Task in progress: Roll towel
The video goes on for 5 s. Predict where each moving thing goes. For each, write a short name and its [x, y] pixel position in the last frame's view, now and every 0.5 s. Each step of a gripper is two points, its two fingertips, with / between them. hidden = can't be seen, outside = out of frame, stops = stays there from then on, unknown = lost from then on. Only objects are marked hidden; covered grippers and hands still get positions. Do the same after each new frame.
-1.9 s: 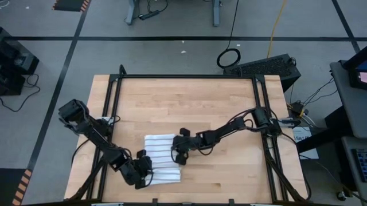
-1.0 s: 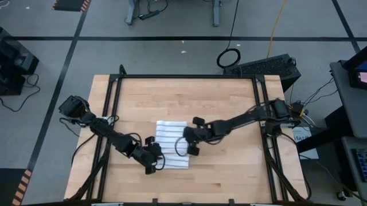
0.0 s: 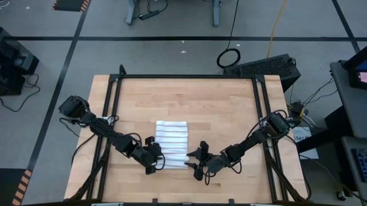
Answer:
robot's left gripper: [162, 157]/[162, 158] [162, 157]/[162, 159] [162, 159]/[162, 160] [162, 164]/[162, 169] [154, 150]/[155, 159] [153, 145]/[154, 148] [160, 143]/[160, 144] [160, 147]/[160, 148] [157, 167]/[156, 172] [159, 171]/[156, 182] [156, 164]/[155, 175]
robot's right gripper: [185, 163]/[187, 155] [185, 160]/[186, 157] [184, 161]/[185, 154] [182, 157]/[182, 157] [182, 159]/[182, 159] [181, 161]/[181, 161] stops

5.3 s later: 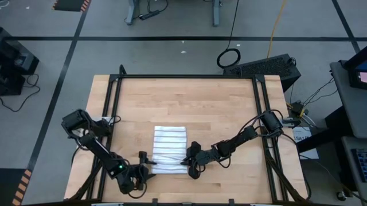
robot's left gripper: [157, 164]/[155, 174] [157, 163]/[156, 174] [156, 163]/[156, 174] [157, 164]/[157, 174] [158, 169]/[157, 181] [156, 164]/[156, 177] [157, 161]/[157, 175] [155, 164]/[155, 171] [156, 166]/[156, 168] [155, 169]/[155, 171] [155, 172]/[155, 174]
robot's right gripper: [181, 162]/[181, 162] [182, 161]/[182, 160] [187, 175]/[186, 165] [178, 169]/[179, 161] [178, 167]/[179, 161] [178, 167]/[179, 161] [178, 167]/[179, 162] [179, 168]/[179, 162] [191, 179]/[189, 172] [186, 177]/[184, 166] [183, 172]/[181, 162]

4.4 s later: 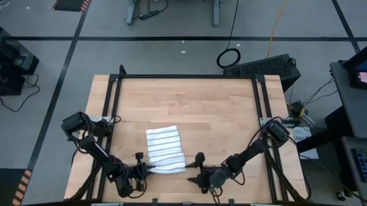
white striped towel: [165, 151] [165, 152] [165, 154] [167, 154] [166, 153] [165, 153] [164, 155] [163, 156] stops
robot's left gripper: [155, 168]/[155, 171] [155, 171]/[155, 174] [155, 173]/[155, 175] [153, 169]/[154, 172] [153, 169]/[154, 172] [153, 169]/[154, 172] [154, 178]/[154, 180] [153, 178]/[153, 181] [150, 176]/[151, 179] [152, 174]/[153, 180] [152, 172]/[152, 182]
robot's right gripper: [187, 178]/[185, 167] [184, 174]/[181, 163] [181, 170]/[179, 160] [179, 171]/[178, 170] [180, 176]/[178, 166] [177, 173]/[176, 167] [178, 177]/[178, 176] [178, 178]/[177, 177] [176, 170]/[176, 170] stops

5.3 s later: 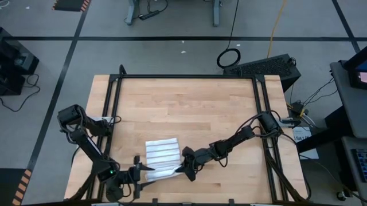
robot's left gripper: [155, 171]/[156, 182] [158, 169]/[158, 182] [159, 173]/[159, 174] [159, 172]/[159, 173] [162, 169]/[162, 170] [159, 167]/[159, 167] [159, 166]/[160, 168] [158, 166]/[159, 173] [149, 159]/[150, 166] [157, 161]/[157, 164] [156, 166]/[156, 166]
robot's right gripper: [176, 170]/[176, 170] [175, 168]/[175, 168] [175, 169]/[175, 168] [184, 171]/[182, 162] [181, 167]/[179, 159] [177, 165]/[175, 160] [172, 162]/[171, 159] [172, 159]/[172, 159] stops

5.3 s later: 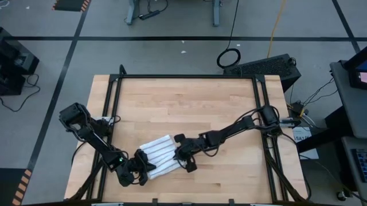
robot's left gripper: [155, 167]/[155, 168] [154, 167]/[154, 167] [154, 166]/[154, 167] [153, 166]/[153, 167] [152, 161]/[152, 163] [159, 167]/[160, 178] [158, 164]/[159, 180] [155, 164]/[157, 179] [151, 159]/[153, 173] [150, 161]/[153, 172] [146, 163]/[151, 177]

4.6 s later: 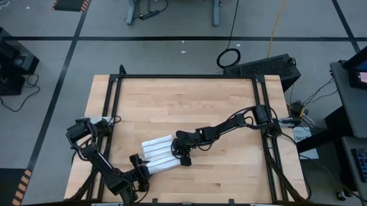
robot's left gripper: [150, 161]/[153, 172] [146, 163]/[151, 177] [146, 162]/[151, 174] [149, 161]/[153, 177] [152, 159]/[155, 173] [152, 160]/[155, 171] [150, 162]/[153, 167] [147, 165]/[149, 168] [147, 166]/[148, 169] [149, 167]/[150, 170] [160, 162]/[161, 165]
robot's right gripper: [174, 153]/[174, 153] [174, 153]/[174, 153] [174, 153]/[174, 153] [174, 153]/[174, 153] [174, 153]/[174, 153] [174, 153]/[174, 153] [173, 150]/[173, 149] [175, 157]/[173, 150] [176, 161]/[173, 151] [172, 169]/[169, 158] [180, 167]/[177, 157]

